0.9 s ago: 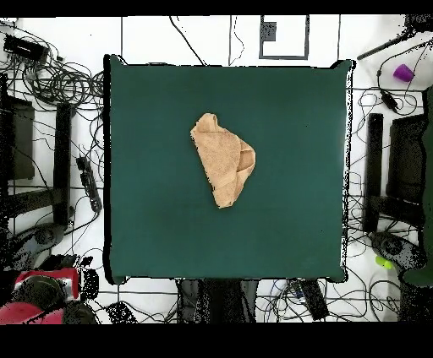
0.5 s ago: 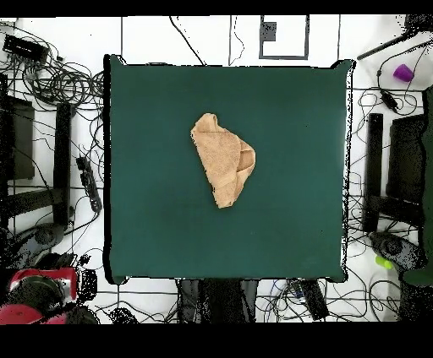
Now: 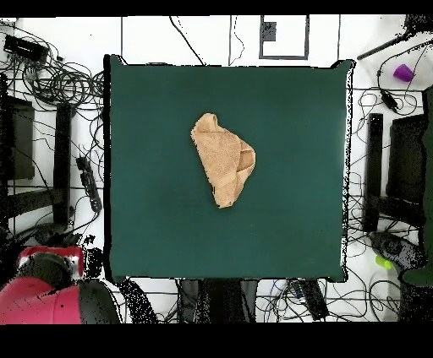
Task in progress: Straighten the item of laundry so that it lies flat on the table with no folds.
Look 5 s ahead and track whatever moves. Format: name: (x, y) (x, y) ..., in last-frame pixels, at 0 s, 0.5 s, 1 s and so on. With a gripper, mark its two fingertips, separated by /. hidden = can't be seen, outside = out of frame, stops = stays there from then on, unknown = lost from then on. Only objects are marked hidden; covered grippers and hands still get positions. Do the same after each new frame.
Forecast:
gripper: (71, 236)/(71, 236) (91, 198)/(91, 198) (106, 190)/(106, 190) (105, 163)/(105, 163) (156, 164)/(156, 164) (153, 174)/(153, 174) (143, 180)/(143, 180) (137, 172)/(137, 172) (172, 150)/(172, 150) (177, 148)/(177, 148) (159, 150)/(159, 150)

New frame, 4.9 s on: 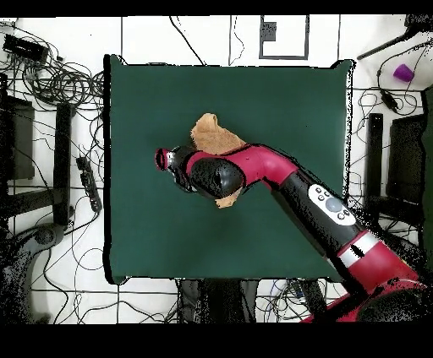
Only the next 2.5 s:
gripper: (162, 149)/(162, 149) (161, 152)/(161, 152) (167, 143)/(167, 143) (172, 131)/(172, 131) stops

